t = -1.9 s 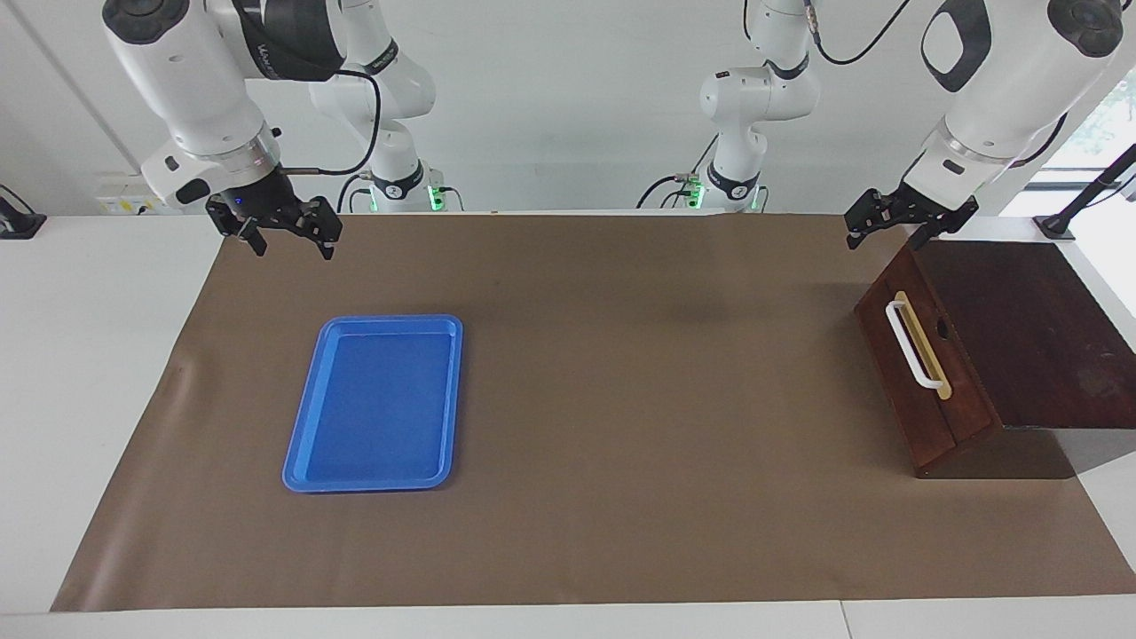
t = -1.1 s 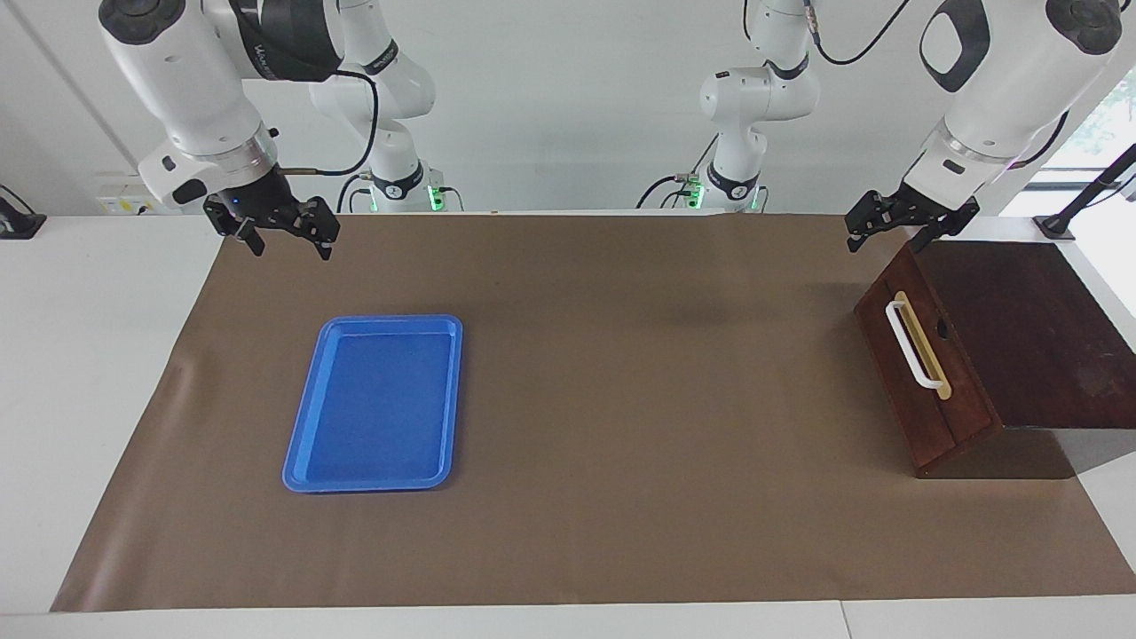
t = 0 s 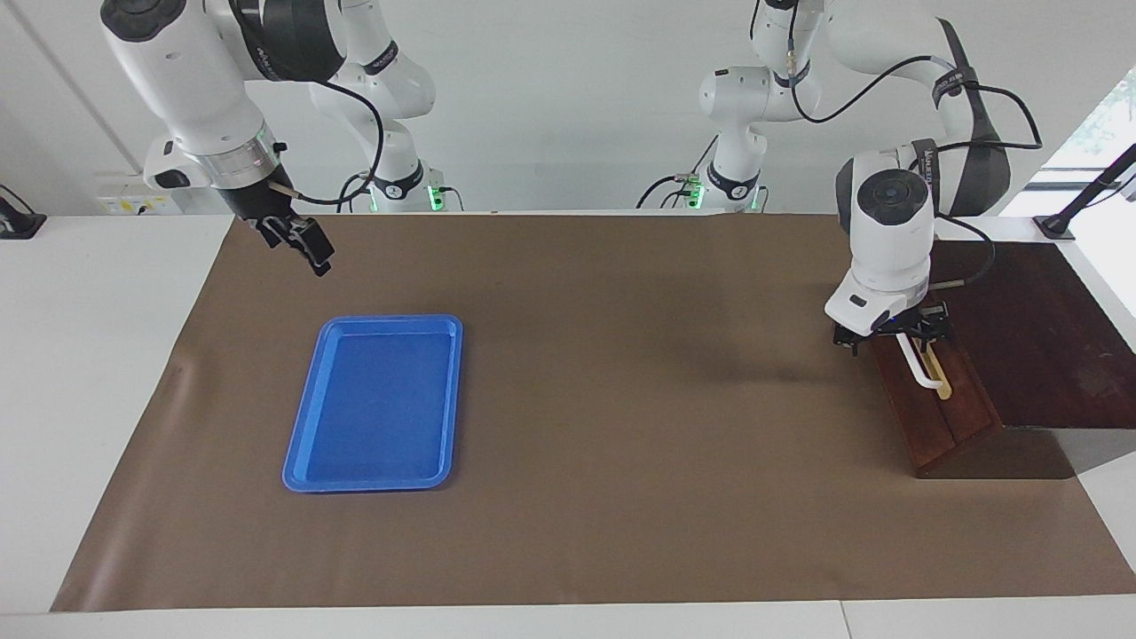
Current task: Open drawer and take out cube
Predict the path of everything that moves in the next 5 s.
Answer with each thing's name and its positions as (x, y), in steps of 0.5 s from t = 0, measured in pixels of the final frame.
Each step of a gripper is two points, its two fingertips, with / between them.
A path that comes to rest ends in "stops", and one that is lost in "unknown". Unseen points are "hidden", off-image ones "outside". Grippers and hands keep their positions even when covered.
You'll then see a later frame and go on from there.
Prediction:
yellow cube: hidden hidden (944, 339) (916, 339) (887, 339) (875, 339) stops
wooden drawer with white handle: (987, 351) (987, 351) (968, 351) (933, 353) (904, 353) (891, 353) stops
robot's left gripper: (862, 351)/(925, 347) (872, 363)/(933, 359) (852, 380)/(909, 371) (803, 385)/(858, 374) (782, 385)/(836, 374) (763, 384)/(816, 373) (764, 379)/(817, 365) (809, 361)/(856, 334) (888, 344)/(904, 302) (920, 356)/(903, 312) (896, 361)/(879, 317)
robot's right gripper: (279, 244)/(322, 271) (315, 242)/(341, 278) (340, 244)/(352, 286) (360, 247)/(366, 292) (391, 272)/(389, 321) (450, 307)/(450, 356) (484, 305)/(485, 355) (516, 316)/(519, 366) (516, 320)/(521, 369) stops

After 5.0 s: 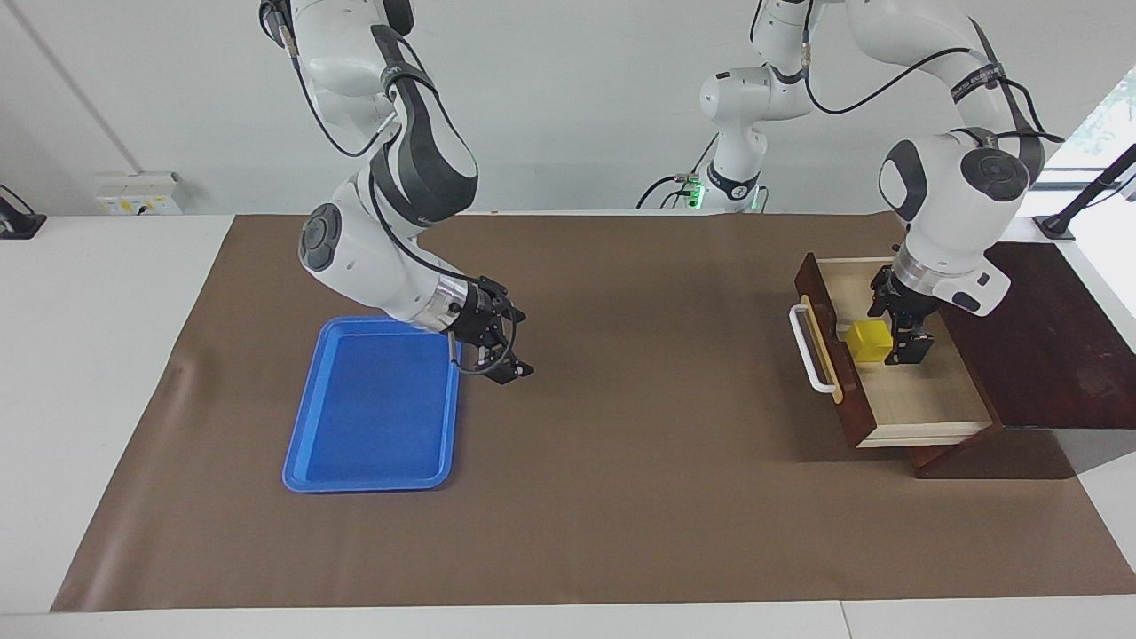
yellow cube: (870, 339) (870, 339) (874, 344) (888, 328) (826, 334) (736, 342) (678, 346) (657, 347) (644, 348) stops
robot's left gripper: (896, 361)/(879, 317) (895, 362)/(874, 324) (896, 359)/(881, 334) (914, 341)/(897, 313) (819, 350)/(800, 322) (731, 355)/(716, 328) (691, 355)/(679, 329) (660, 361)/(650, 334) stops
robot's right gripper: (521, 322)/(528, 371) (523, 322)/(531, 370) (523, 322)/(531, 370) (523, 322)/(531, 370) (523, 322)/(531, 370) (525, 322)/(533, 369) (542, 327)/(552, 374) (556, 343)/(567, 389) (572, 350)/(585, 394) (602, 343)/(616, 384) (619, 334)/(632, 376)

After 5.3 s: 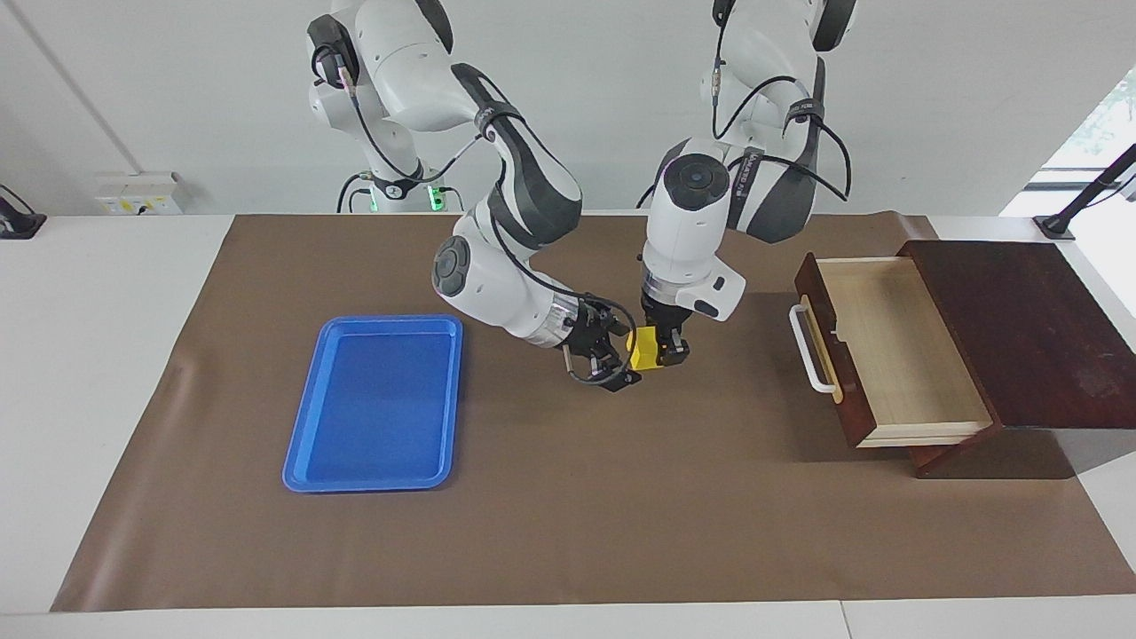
yellow cube: (644, 348) (645, 348) (646, 348) (651, 351) (651, 353) (651, 357) (651, 359) (651, 359) (646, 363) (623, 375) (483, 408)
wooden drawer with white handle: (887, 353) (887, 353) (887, 353) (887, 353) (887, 353) (887, 353) (887, 353) (891, 353) (913, 353) (959, 351) (987, 351)
robot's left gripper: (665, 362)/(655, 336) (667, 363)/(657, 336) (670, 364)/(659, 337) (673, 366)/(662, 340) (674, 368)/(662, 337) (715, 377)/(693, 332) (784, 386)/(762, 339) (844, 390)/(824, 341) (864, 389)/(847, 340) (926, 382)/(905, 334) (956, 380)/(932, 332)
robot's right gripper: (626, 335)/(637, 379) (635, 334)/(643, 379) (646, 335)/(654, 372) (649, 339)/(654, 367) (648, 341)/(654, 369) (646, 345)/(651, 373) (644, 346)/(649, 374) (644, 346)/(649, 374) (644, 346)/(649, 374) (616, 365)/(619, 394) (483, 395)/(481, 427)

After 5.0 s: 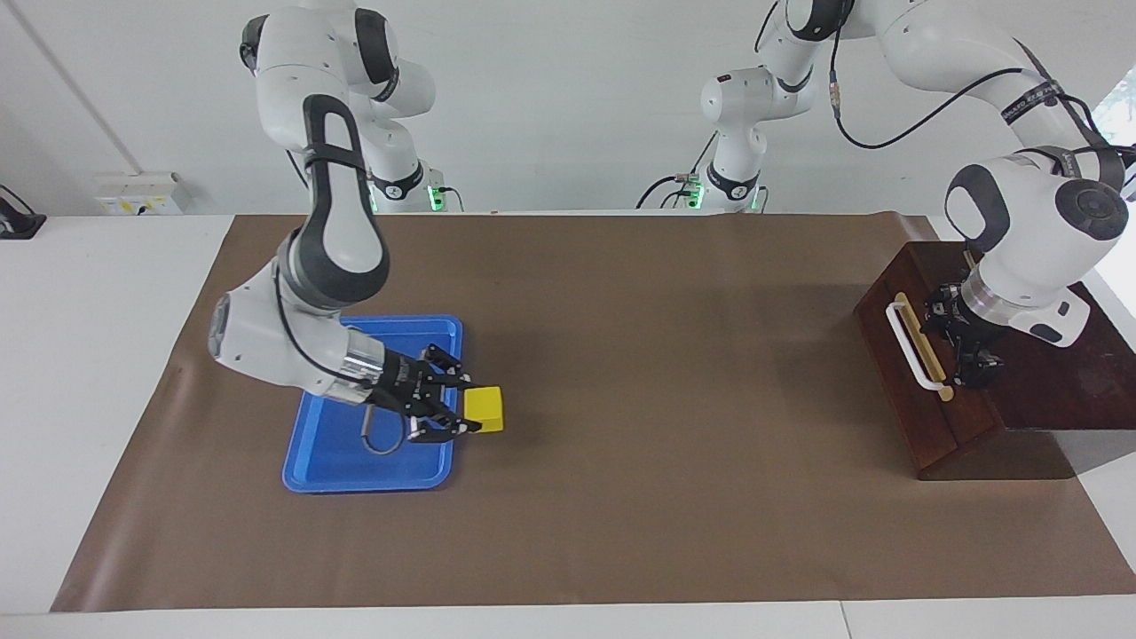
yellow cube: (483, 408) (387, 411) (378, 414) (393, 424) stops
robot's left gripper: (956, 380)/(932, 332) (947, 369)/(942, 321) (923, 296)/(954, 263) (867, 267)/(915, 249) (854, 250)/(907, 240) (852, 244)/(905, 236) (855, 238)/(909, 230) (848, 237)/(903, 231) stops
robot's right gripper: (483, 395)/(481, 427) (376, 395)/(370, 425) (385, 406)/(378, 436) (396, 413)/(388, 443) (400, 414)/(393, 443) (401, 411)/(395, 442) (396, 384)/(389, 433) (381, 332)/(388, 376) (306, 270)/(336, 300) (280, 261)/(332, 273) (253, 265)/(316, 267)

